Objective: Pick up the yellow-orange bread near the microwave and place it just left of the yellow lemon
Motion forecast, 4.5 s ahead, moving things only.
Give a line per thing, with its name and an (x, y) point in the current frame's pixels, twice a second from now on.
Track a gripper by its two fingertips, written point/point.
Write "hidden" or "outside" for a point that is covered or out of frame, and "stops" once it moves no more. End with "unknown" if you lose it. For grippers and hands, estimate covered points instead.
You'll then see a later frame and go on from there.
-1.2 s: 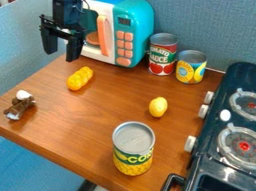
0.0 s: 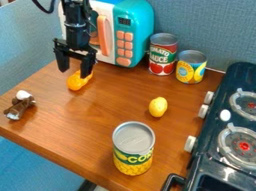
yellow-orange braided bread: (80, 79) (79, 79) (77, 79) (86, 79) (101, 79) (117, 87) (120, 95) (122, 101) (123, 102) (124, 103)
black robot gripper: (64, 70)/(84, 77) (65, 75)/(84, 81) (66, 79)/(83, 85) (75, 81)/(92, 88) (91, 81)/(107, 89) (106, 88)/(122, 97) (108, 95)/(125, 105) (110, 102)/(127, 111) (99, 86)/(119, 96) (88, 71)/(111, 81)

